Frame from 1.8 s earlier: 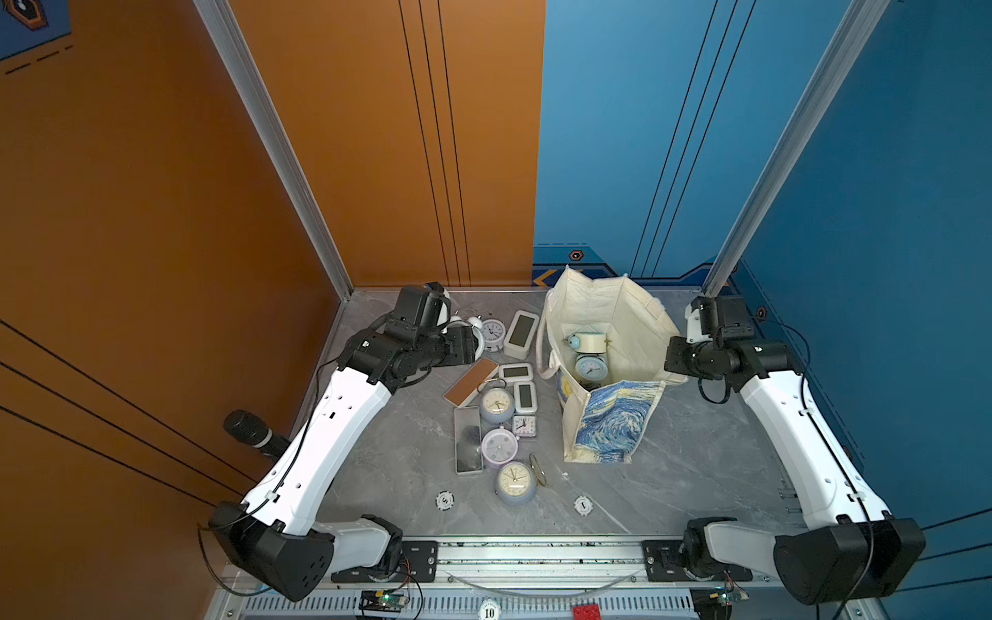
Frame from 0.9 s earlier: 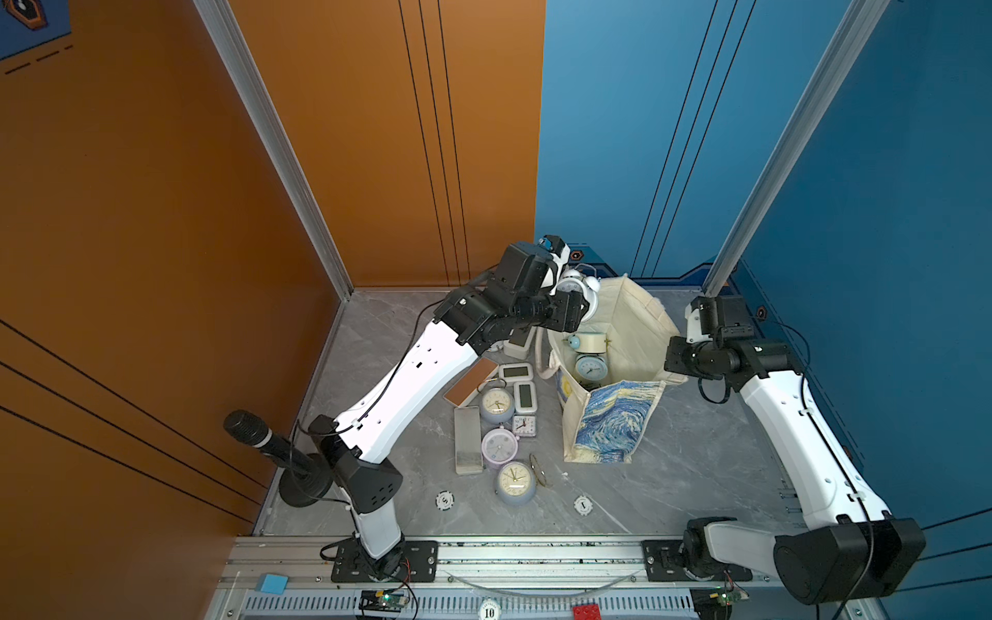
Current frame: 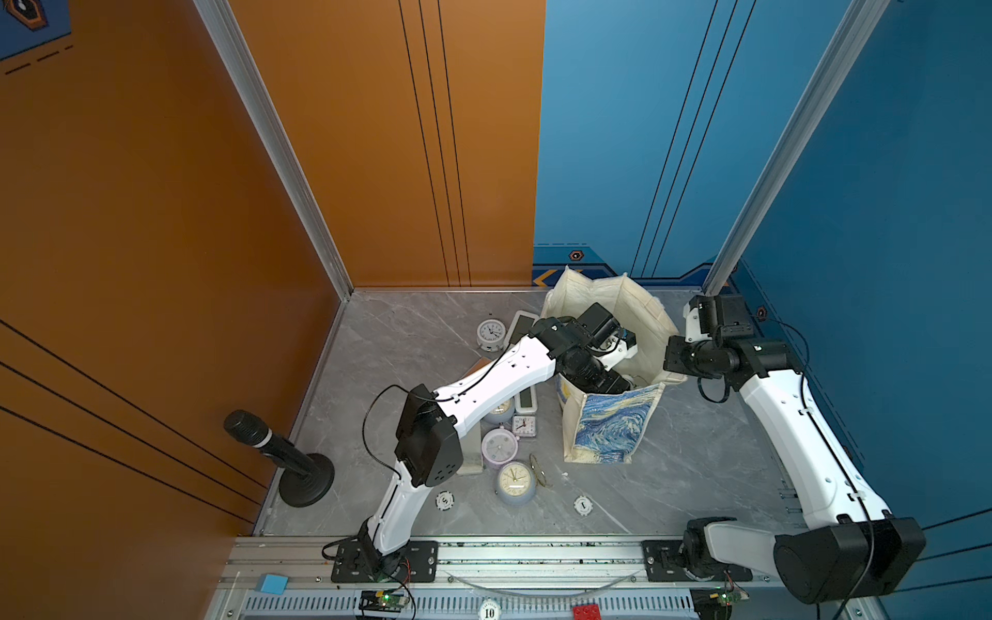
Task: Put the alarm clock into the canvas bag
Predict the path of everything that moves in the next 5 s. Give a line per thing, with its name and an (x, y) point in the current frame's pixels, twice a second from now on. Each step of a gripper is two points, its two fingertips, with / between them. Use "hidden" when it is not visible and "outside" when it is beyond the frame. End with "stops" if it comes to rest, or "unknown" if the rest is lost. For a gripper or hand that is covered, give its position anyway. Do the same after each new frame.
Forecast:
robot's left gripper: (603, 390)/(626, 406) (595, 407)/(617, 425) (593, 374)/(625, 396) (572, 327)/(608, 345) (496, 313)/(535, 322) (464, 308)/(501, 308) (473, 314)/(507, 312) (476, 323)/(507, 321) (476, 327)/(507, 324) (476, 333)/(506, 331) (478, 336)/(505, 335)

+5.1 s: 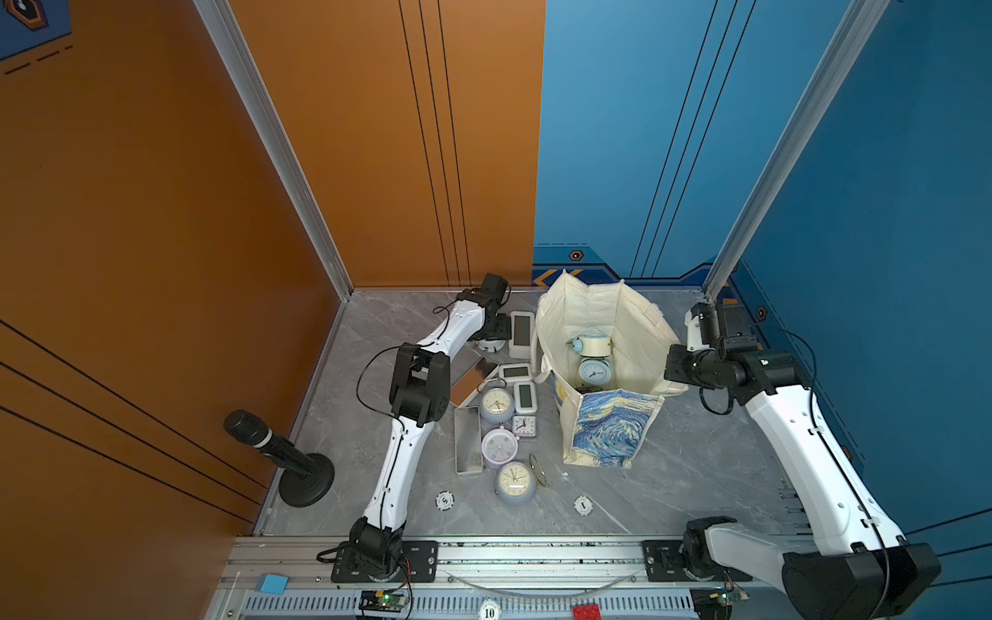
small round silver alarm clock: (491, 336) (487, 326) (488, 304) (516, 289) (562, 296) (605, 313) hidden hidden (598, 367) stops
robot's left gripper: (478, 336)/(505, 335) (474, 325)/(501, 323) (468, 302)/(499, 299) (494, 288)/(528, 290) (542, 290)/(577, 299) (591, 315)/(624, 326) (594, 329)/(624, 341) (591, 342)/(619, 353) (592, 326)/(628, 339) (592, 300)/(631, 314) (548, 272)/(589, 283)

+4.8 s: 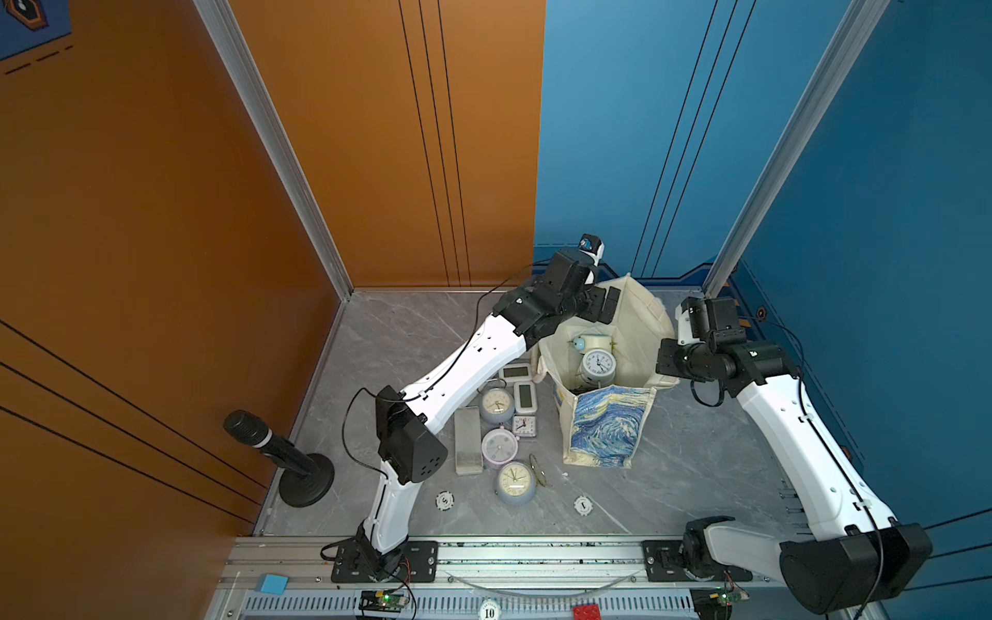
white rectangular digital clock: (521, 335) (521, 335) (521, 335) (521, 335) (521, 335) (521, 335) (521, 335) (518, 333) (508, 306) (510, 286) (539, 290)
robot's left gripper: (575, 282)/(616, 295) (505, 271)/(546, 275) (485, 290)/(523, 287) (496, 317)/(530, 314) (504, 332)/(537, 333) (504, 338)/(535, 340) (508, 339)/(531, 340) (502, 336)/(526, 337) (490, 307)/(517, 307) (486, 289)/(514, 292) (527, 286)/(553, 298)

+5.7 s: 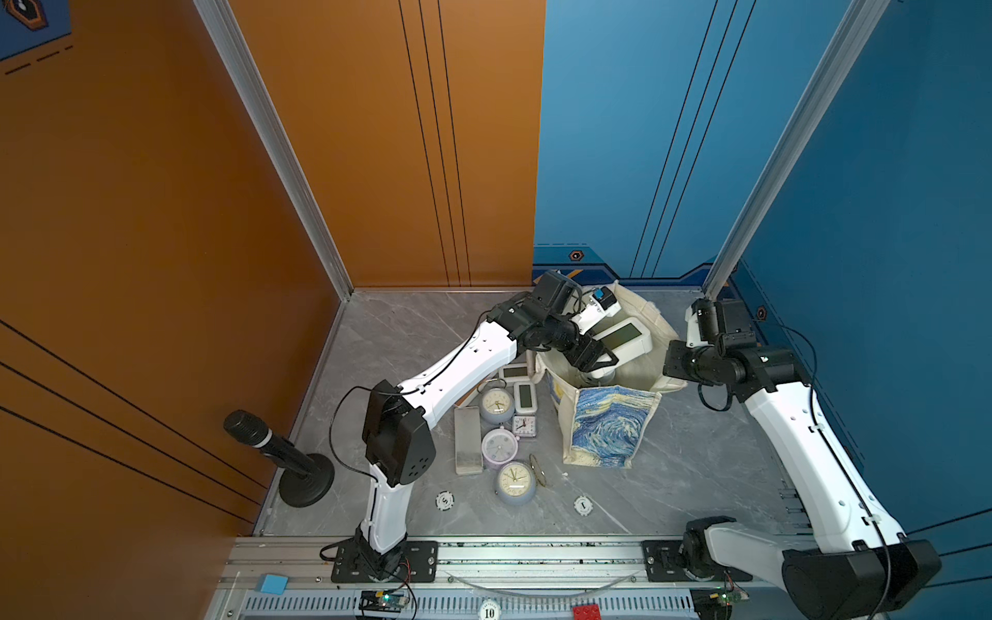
robot's left gripper: (600, 343)/(616, 362) (603, 386)/(615, 407) (603, 403)/(613, 425) (598, 406)/(609, 432) (601, 390)/(615, 422) (597, 362)/(615, 397) (580, 319)/(605, 355) (506, 293)/(543, 311) (456, 322)/(490, 326) (444, 382)/(476, 382) (450, 414)/(484, 413)

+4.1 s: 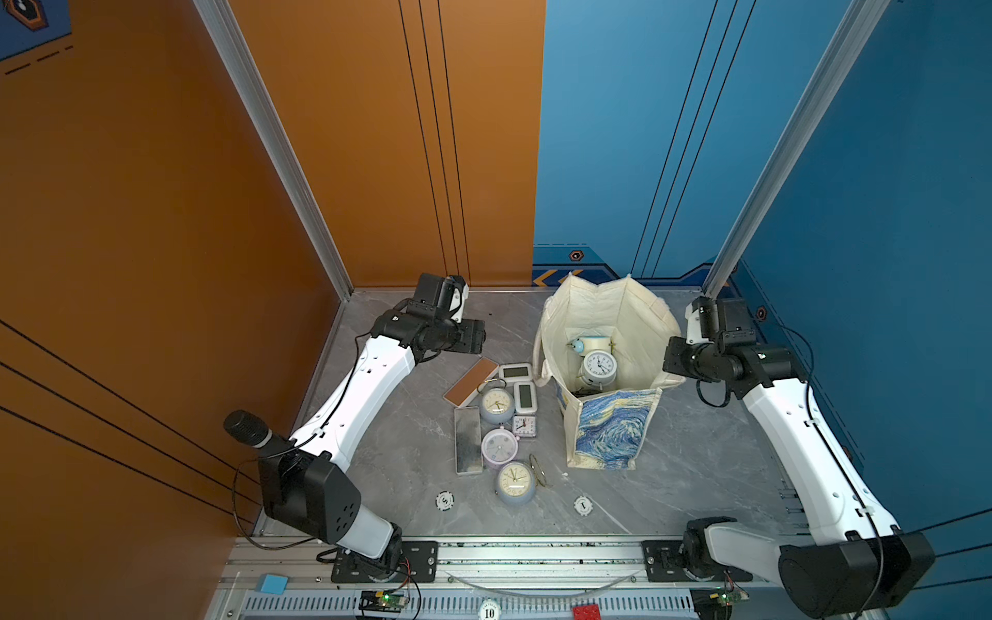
long mirror-faced clock: (468, 440) (468, 440) (468, 440) (467, 440) (467, 440) (457, 425) (459, 383) (485, 334) (533, 323) (587, 339) (612, 372)
robot's left gripper: (453, 334)/(485, 337) (446, 391)/(478, 390) (451, 417)/(485, 416) (454, 429)/(482, 427) (457, 430)/(480, 429) (446, 419)/(470, 416) (447, 366)/(472, 364) (472, 318)/(495, 318) (541, 282)/(563, 292) (605, 303)/(626, 319) (614, 365)/(632, 380)

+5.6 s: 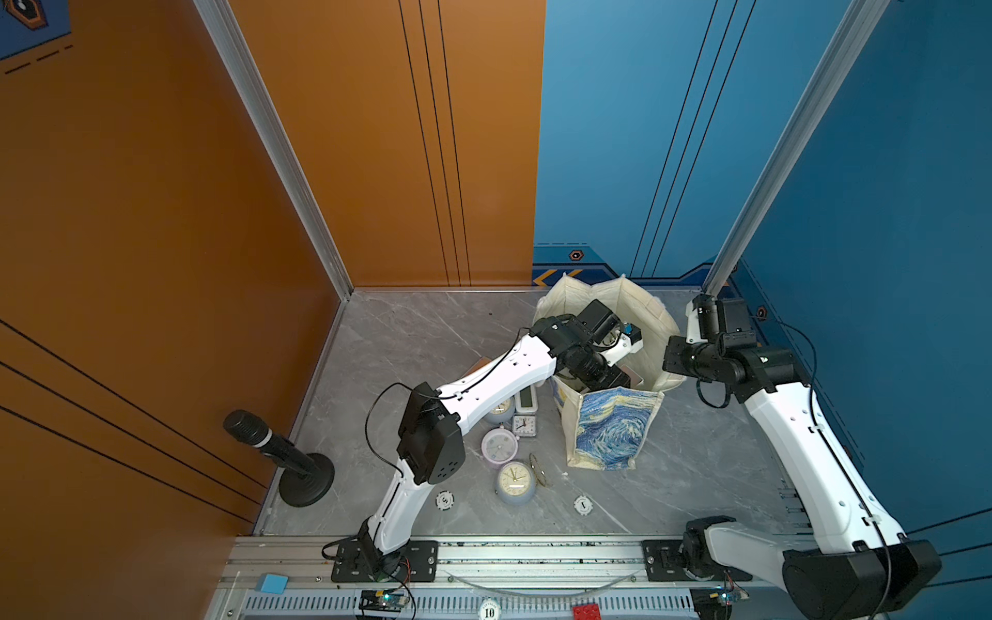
robot's left gripper: (611, 384)/(629, 400) (601, 393)/(623, 411) (610, 379)/(635, 398) (609, 349)/(633, 365) (550, 307)/(577, 318) (483, 316)/(509, 322) (475, 347)/(499, 352) (472, 363)/(496, 370) (468, 371)/(490, 378) (467, 371)/(486, 376) (462, 366)/(482, 371)

